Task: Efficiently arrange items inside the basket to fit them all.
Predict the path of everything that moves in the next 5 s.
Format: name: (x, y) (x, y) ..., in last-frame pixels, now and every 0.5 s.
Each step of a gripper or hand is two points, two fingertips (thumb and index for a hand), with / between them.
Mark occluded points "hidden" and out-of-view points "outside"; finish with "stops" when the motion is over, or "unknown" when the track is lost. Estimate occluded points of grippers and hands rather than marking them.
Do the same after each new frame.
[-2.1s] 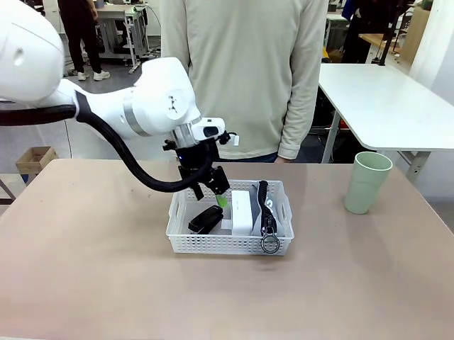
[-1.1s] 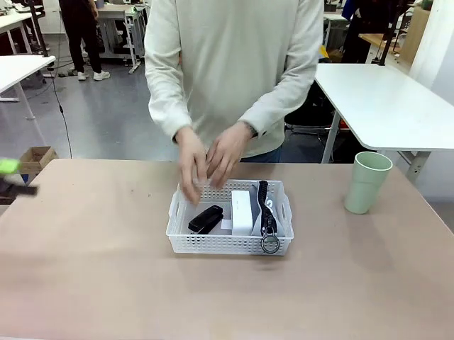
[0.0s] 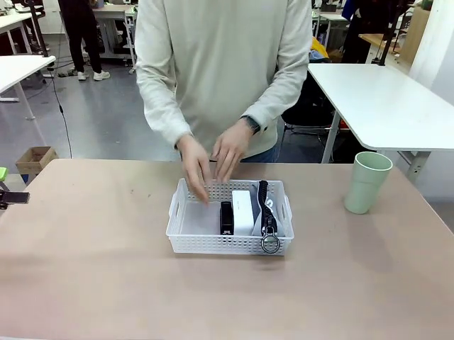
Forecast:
hand on the left: (209, 184)/(207, 202) (177, 159)/(172, 164) outside outside outside outside (194, 174)/(189, 183) stops
hand on the right: (213, 158)/(216, 180) (262, 159)/(266, 165) (260, 166)/(264, 174) (261, 167)/(265, 175) (259, 169)/(264, 177) (266, 170)/(270, 178) (278, 170)/(282, 178) stops
robot's right gripper: outside outside outside outside outside (437, 179)/(431, 204) (412, 163)/(406, 191) (406, 174)/(400, 201) (396, 186)/(393, 210) (387, 187)/(385, 206) (373, 193)/(373, 211)

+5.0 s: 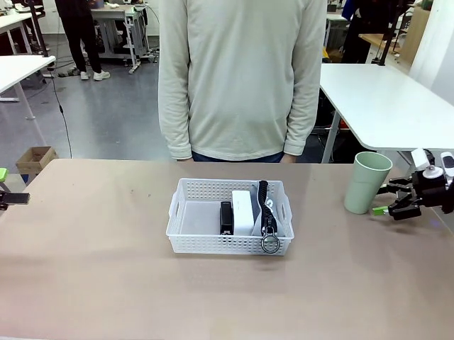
light green cup: (367, 182) (367, 182) (367, 182) (367, 182) (367, 183) (371, 180) (401, 162) (417, 153) (408, 148) (321, 134) (248, 139)
robot's right gripper: (373, 193)/(373, 211) (364, 196)/(365, 213) (356, 186)/(358, 202) (359, 174)/(362, 189) (356, 177)/(357, 182) (359, 174)/(361, 184) (399, 141)/(408, 150) (406, 142)/(407, 148) (399, 139)/(401, 146) (314, 117)/(306, 123) (228, 148)/(203, 141)

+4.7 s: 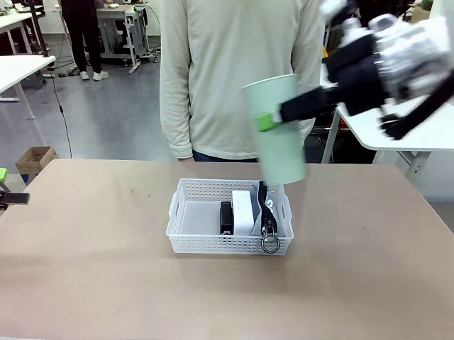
light green cup: (275, 130) (230, 145) (217, 149) (205, 157) (203, 187) (201, 199) (202, 204) (201, 207) (201, 211) (201, 214) (199, 214)
robot's right gripper: (268, 127)/(252, 126) (225, 150)/(199, 143) (225, 151)/(199, 141) (210, 165)/(187, 146) (212, 190)/(187, 174) (213, 199)/(185, 188) (213, 205)/(185, 195) (215, 209)/(186, 200) (214, 212)/(185, 204) (214, 217)/(186, 209) (215, 216)/(184, 208)

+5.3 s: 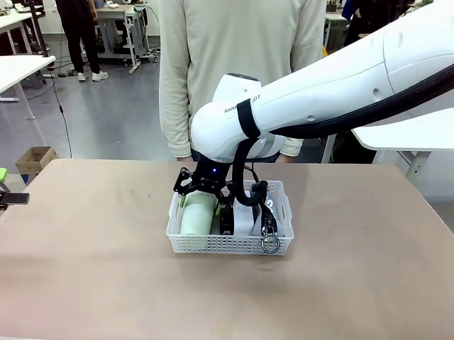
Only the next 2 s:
robot's right gripper: (215, 213)/(183, 205) (238, 179)/(205, 165) (316, 160)/(305, 129) (427, 188)/(453, 150) (423, 194)/(448, 158)

